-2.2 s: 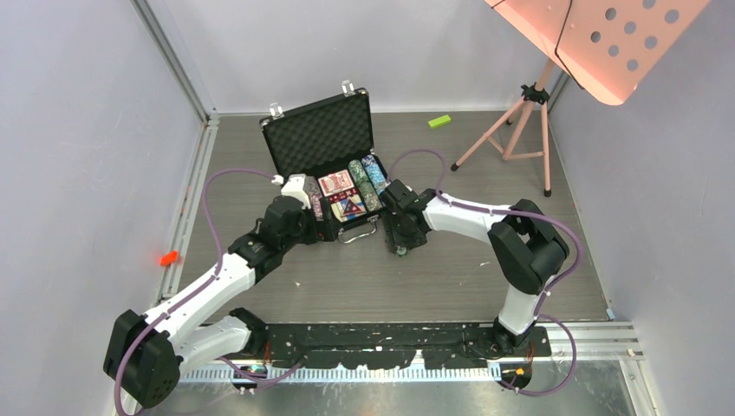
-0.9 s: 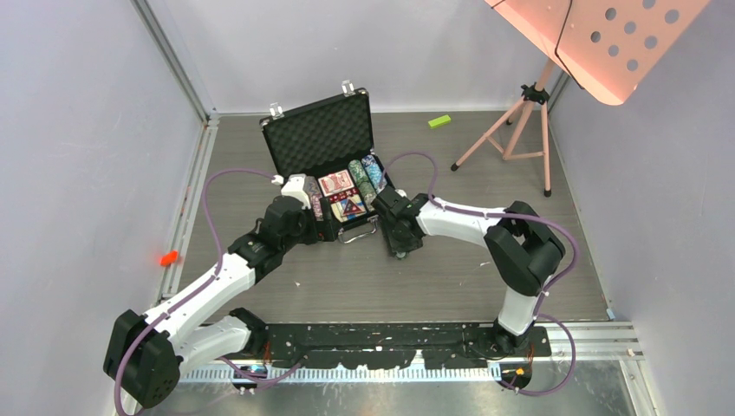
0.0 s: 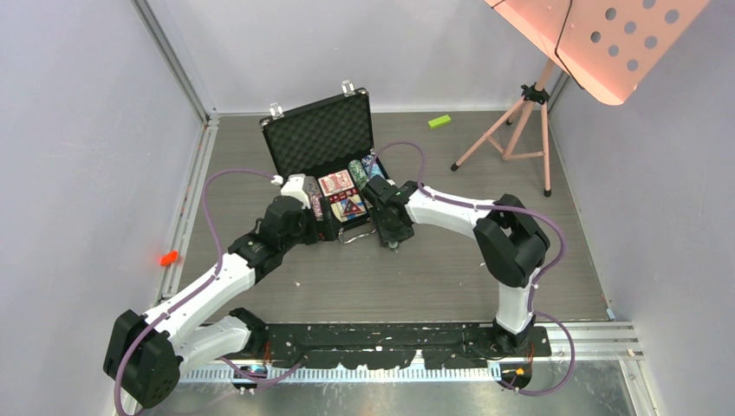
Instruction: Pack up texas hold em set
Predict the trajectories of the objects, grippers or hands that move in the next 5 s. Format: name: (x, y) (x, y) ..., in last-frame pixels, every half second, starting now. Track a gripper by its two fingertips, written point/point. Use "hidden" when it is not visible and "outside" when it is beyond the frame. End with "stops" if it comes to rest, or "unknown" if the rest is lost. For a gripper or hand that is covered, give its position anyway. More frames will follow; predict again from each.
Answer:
green poker chip: (393, 244) (393, 242) (394, 241) (394, 242) (397, 244) (395, 233) (388, 218) (385, 216) hidden hidden hidden
robot's left gripper: (311, 223)/(340, 222) (311, 223)/(340, 222) (311, 223)/(340, 222) (311, 223)/(340, 222) (312, 225)/(341, 224) (332, 230)/(357, 228) (354, 226)/(374, 222) (368, 215)/(382, 211) (373, 217)/(381, 214) (378, 212)/(379, 212) (370, 185)/(372, 186)
robot's right gripper: (386, 244)/(400, 240) (386, 243)/(399, 239) (384, 240)/(402, 235) (385, 240)/(397, 237) (390, 241)/(402, 238) (389, 230)/(401, 228) (381, 214)/(394, 215) (375, 213)/(387, 216) (371, 211)/(383, 215) (373, 207)/(397, 217) (425, 189)/(446, 204)

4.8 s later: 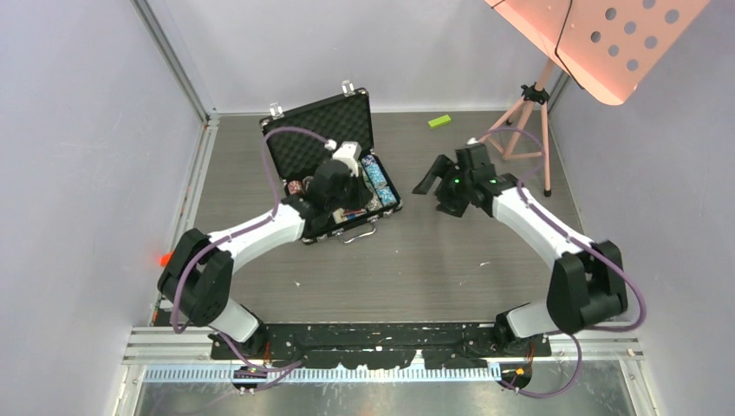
robot's left gripper: (370, 195)/(371, 195) (368, 189)/(370, 190) (365, 186)/(366, 188) (364, 181)/(365, 182) (365, 179)/(366, 180) (366, 180)/(367, 182) (366, 186)/(367, 188) stops
robot's right gripper: (413, 192)/(436, 207) (427, 189)/(450, 203) stops

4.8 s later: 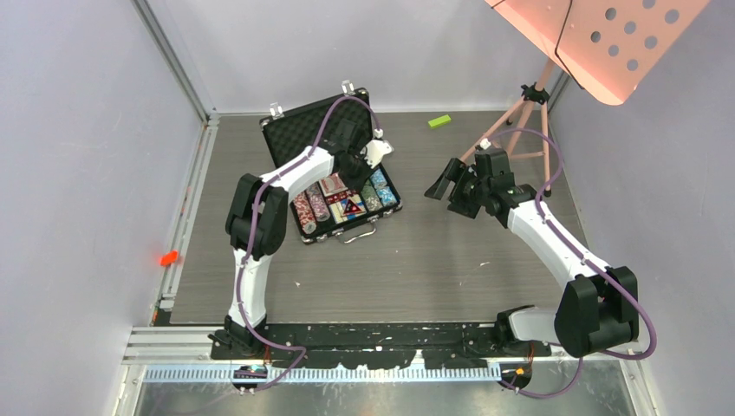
black poker case: (332, 165) (332, 165) (332, 165) (332, 165) (332, 165) (334, 172) (342, 194) stops
robot's left gripper: (361, 186)/(364, 189) (360, 182)/(366, 191) (343, 163)/(359, 174) (287, 124)/(309, 120) (303, 93)/(315, 90) (319, 119)/(320, 119) (358, 170)/(358, 170) (337, 206)/(337, 206) (336, 204)/(336, 204) (337, 204)/(338, 204) (331, 209)/(332, 209)
robot's right gripper: (427, 194)/(449, 206) (427, 195)/(449, 207) (430, 190)/(452, 201) (427, 173)/(448, 184) (427, 174)/(448, 185) (427, 176)/(448, 187) (426, 179)/(444, 190) (398, 205)/(400, 206) (391, 196)/(391, 196) (393, 220)/(393, 220) (402, 226)/(402, 226)

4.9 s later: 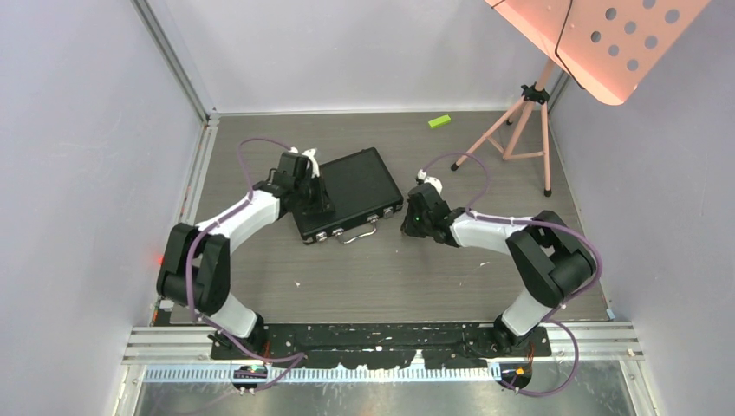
robot's left gripper: (333, 208)/(334, 207) (324, 211)/(324, 211) (320, 225)/(321, 225) (324, 238)/(325, 238) (322, 250)/(323, 250) (318, 247)/(319, 247) (284, 224)/(299, 221) (257, 211)/(291, 203) (247, 215)/(276, 211) (252, 198)/(279, 196) (253, 204)/(282, 203)
robot's right gripper: (403, 228)/(403, 228) (360, 191)/(360, 191) (354, 200)/(354, 200) (354, 200)/(354, 200) (357, 202)/(357, 202) (363, 205)/(363, 205) (423, 194)/(434, 196) (477, 184)/(509, 199) (491, 189)/(521, 201) (490, 200)/(517, 209) (485, 194)/(516, 204)

